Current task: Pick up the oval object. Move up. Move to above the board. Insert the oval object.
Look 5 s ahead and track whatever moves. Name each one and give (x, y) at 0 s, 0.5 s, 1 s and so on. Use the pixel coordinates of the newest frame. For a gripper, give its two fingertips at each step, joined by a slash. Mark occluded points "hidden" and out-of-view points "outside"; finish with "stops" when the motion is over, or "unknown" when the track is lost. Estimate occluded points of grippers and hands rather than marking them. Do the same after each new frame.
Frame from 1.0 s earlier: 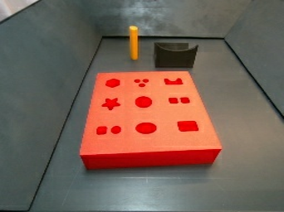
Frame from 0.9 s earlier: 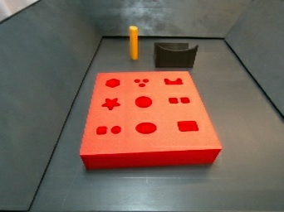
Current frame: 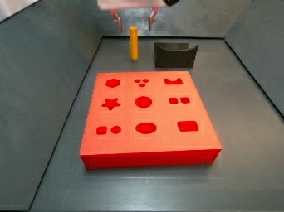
orange oval peg: (134, 42) (134, 42) (129, 43) (128, 42) (127, 40) (131, 25) (137, 12) (140, 4) (136, 4) (138, 4) (140, 4)
gripper: (149, 31)/(124, 33) (143, 36)/(118, 38) (136, 37)/(124, 37) (134, 35)/(123, 36) (134, 34)/(122, 35) (136, 17)/(123, 18) outside outside outside outside outside

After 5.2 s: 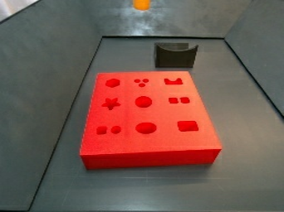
orange oval peg: (142, 4) (138, 16) (155, 39) (161, 57) (155, 69) (152, 73) (150, 75) (148, 77) (147, 79) (145, 86) (143, 93)
gripper: outside outside (172, 26)/(149, 27) (172, 51)/(151, 51) (168, 59)/(147, 59) (164, 63)/(144, 63) (161, 66)/(141, 65) (160, 67)/(140, 66) (159, 68)/(139, 67) (156, 75)/(137, 74) (154, 84)/(136, 83)

